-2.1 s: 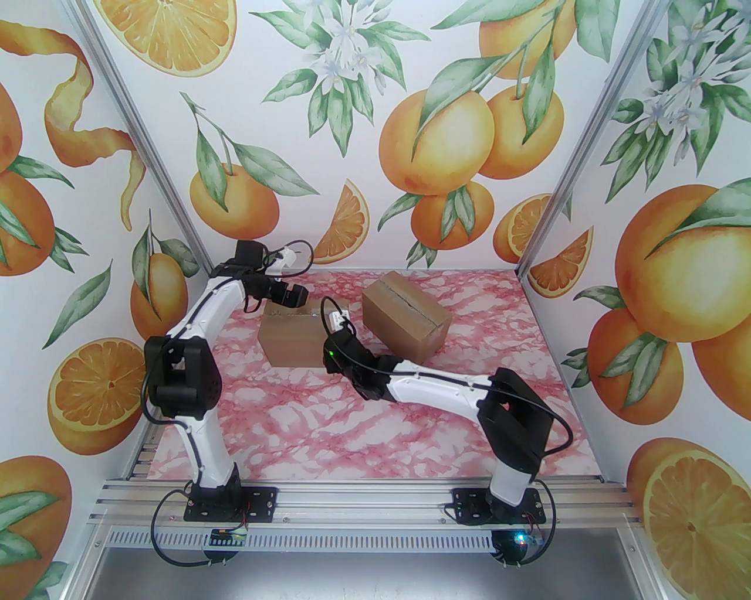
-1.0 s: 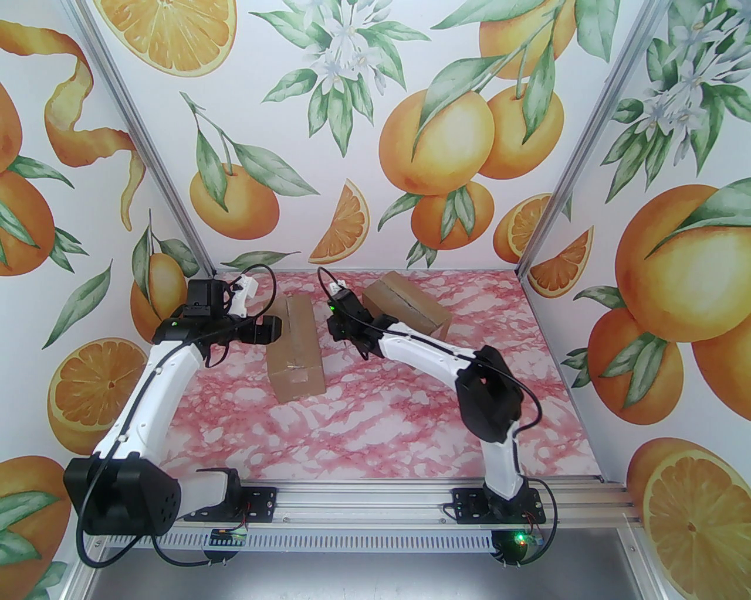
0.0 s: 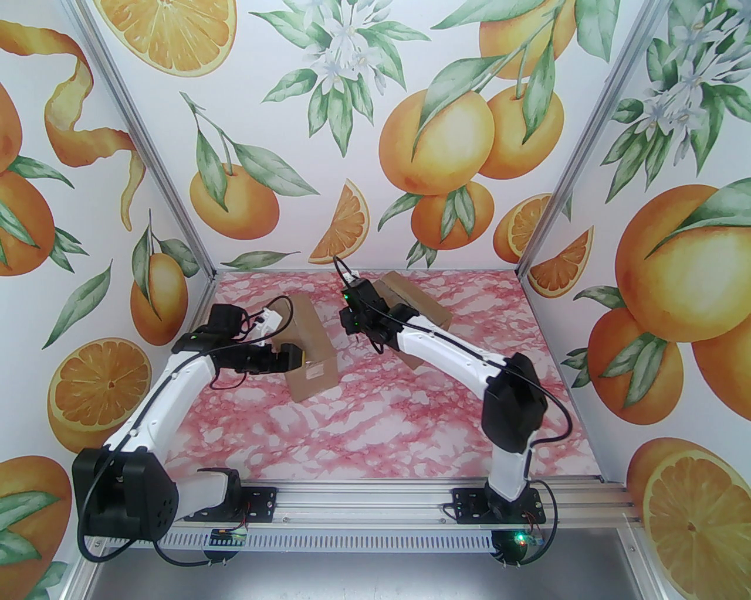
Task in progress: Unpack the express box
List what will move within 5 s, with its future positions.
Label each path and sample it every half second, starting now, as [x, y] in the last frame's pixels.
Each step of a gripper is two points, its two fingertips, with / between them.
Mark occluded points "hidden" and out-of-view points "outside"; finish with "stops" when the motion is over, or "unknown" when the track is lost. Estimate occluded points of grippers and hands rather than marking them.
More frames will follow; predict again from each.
pink utility knife: hidden hidden hidden hidden hidden [376, 316] [379, 330] [375, 337] stops
left gripper: [303, 354]/[302, 363] [311, 338]/[310, 347] [293, 308]/[292, 317] [281, 317]/[280, 326] [273, 324]/[271, 335] [270, 308]/[292, 336] [279, 297]/[306, 345] [298, 307]/[314, 357] [303, 314]/[316, 364] [308, 322]/[319, 371] [307, 321]/[319, 370]
right gripper: [343, 320]/[347, 323] [351, 335]/[355, 339] [346, 351]/[351, 354] [338, 345]/[343, 349] [352, 333]/[357, 335] [368, 317]/[373, 312] [374, 329]/[375, 320] [374, 335]/[374, 327] stops

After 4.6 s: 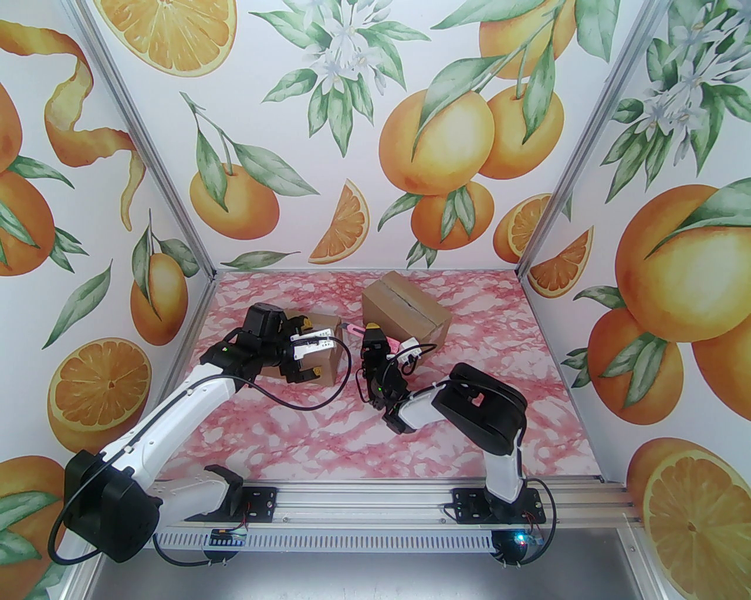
pink utility knife: [372, 336] [371, 336] [370, 336] [368, 337] [367, 338] [367, 340] [361, 343] [387, 330] [391, 340] [365, 339] [356, 337]
left gripper: [309, 322]/[319, 371] [307, 321]/[319, 369] [305, 320]/[319, 367] [306, 321]/[322, 366] [306, 321]/[325, 365] [307, 321]/[327, 363] [302, 317]/[326, 357] [296, 315]/[321, 357] [282, 288]/[307, 317] [295, 294]/[298, 307] [294, 289]/[292, 299]
right gripper: [372, 335]/[373, 326] [370, 335]/[371, 326] [368, 335]/[369, 326] [366, 336]/[367, 326] [365, 336]/[366, 327] [365, 336]/[366, 327] [356, 342]/[357, 333] [383, 328]/[384, 320] [385, 338]/[387, 330] [357, 340]/[362, 333] [349, 338]/[355, 338]

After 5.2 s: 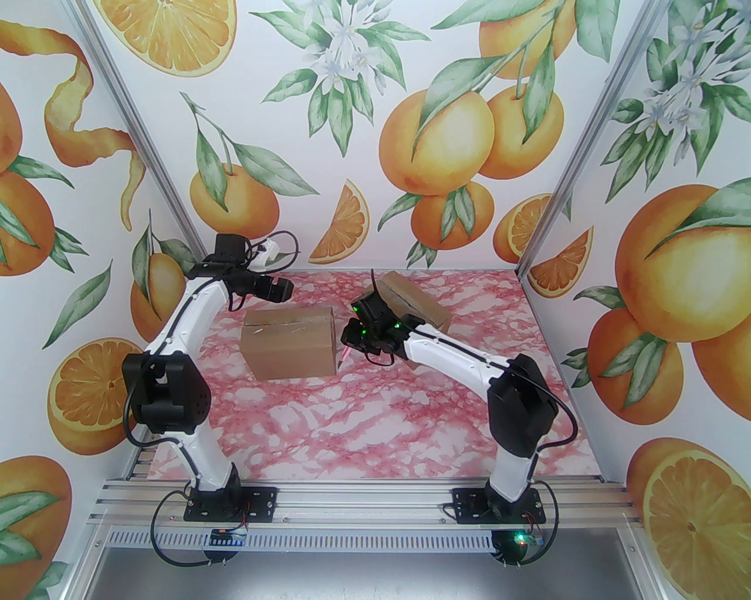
pink utility knife: [354, 336] [370, 362] [368, 370] [373, 380] stops
left gripper: [291, 286]/[289, 295] [291, 295]/[287, 305] [291, 302]/[287, 312] [290, 302]/[286, 312] [290, 304]/[287, 313] [291, 305]/[287, 314] [291, 302]/[287, 312] [292, 289]/[290, 297] [294, 294]/[293, 303] [291, 311]/[289, 321] [281, 314]/[280, 324]
right gripper: [347, 337]/[354, 340] [366, 362]/[373, 362] [365, 371]/[373, 369] [368, 380]/[377, 377] [368, 380]/[378, 377] [368, 381]/[379, 377] [362, 374]/[384, 366] [336, 387]/[346, 389] [317, 374]/[323, 379] [324, 339]/[328, 343] [322, 321]/[327, 324]

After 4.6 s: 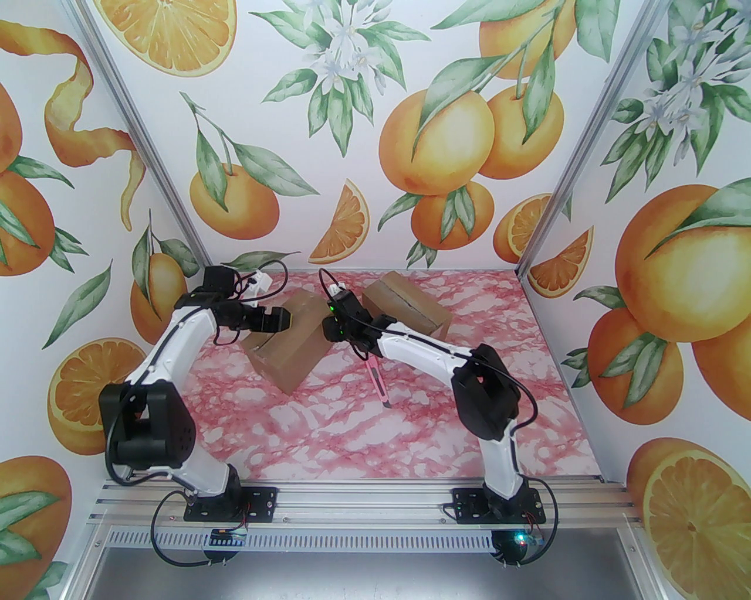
left gripper: [290, 315]/[287, 325] [279, 314]/[278, 324] [268, 313]/[269, 323] [269, 318]/[270, 328] stops
right gripper: [326, 330]/[331, 334] [321, 318]/[326, 322] [315, 306]/[320, 310] [290, 318]/[295, 321] [275, 331]/[279, 335] [273, 336]/[277, 339] [271, 338]/[276, 342] [269, 341]/[274, 345] [277, 334]/[281, 338] [291, 320]/[296, 323] [307, 306]/[311, 309]

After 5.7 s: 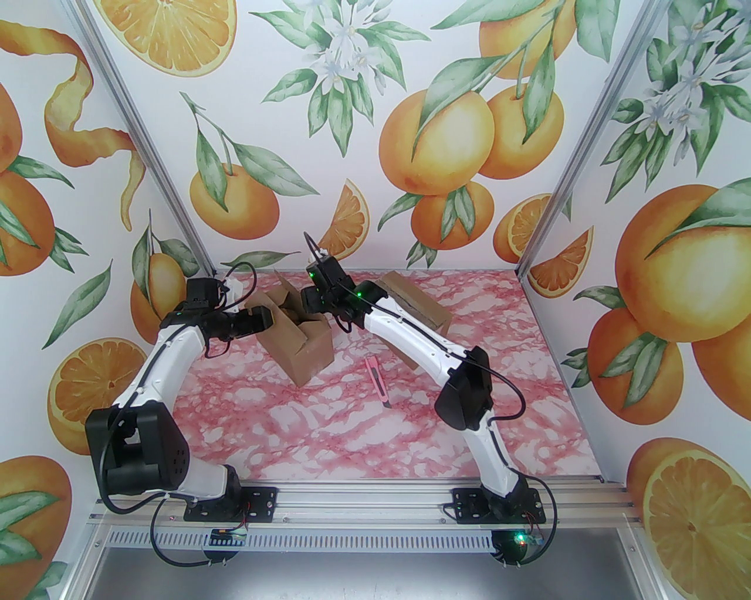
left gripper: [269, 313]/[271, 322] [264, 300]/[267, 310] [279, 287]/[284, 298] [283, 295]/[287, 304] [278, 298]/[281, 308] [267, 296]/[271, 306] stops
right gripper: [303, 300]/[307, 305] [291, 314]/[296, 320] [297, 315]/[302, 321] [296, 315]/[301, 321] [297, 315]/[302, 320] [299, 305]/[303, 311] [294, 299]/[298, 305] [291, 302]/[295, 308] [305, 302]/[309, 307] [319, 301]/[322, 306] [328, 297]/[329, 304]

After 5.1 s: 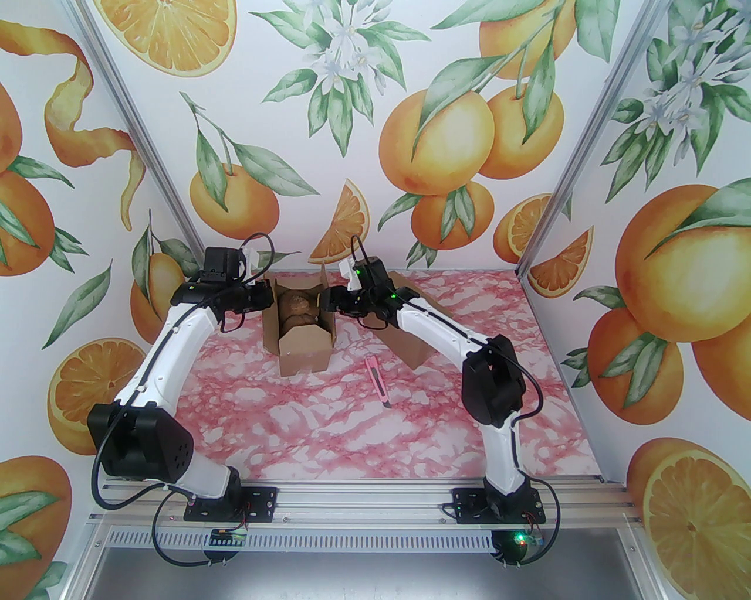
brown cardboard box: [300, 326] [290, 321] [283, 314] [283, 314] [284, 319] [287, 320] [288, 317] [285, 311] [284, 306] [284, 302] [284, 299]
brown toy figure: [299, 319] [291, 317] [285, 314] [286, 315] [288, 318] [291, 319] [292, 316] [284, 307] [283, 303] [282, 299] [282, 296]
right gripper: [330, 296]/[331, 304] [316, 295]/[322, 293] [302, 299]/[319, 278] [298, 304]/[323, 266] [301, 301]/[328, 260] [307, 295]/[335, 264] [306, 298]/[333, 275] [285, 327]/[316, 297] [281, 344]/[304, 311] [279, 360]/[297, 325] [282, 373]/[297, 337]

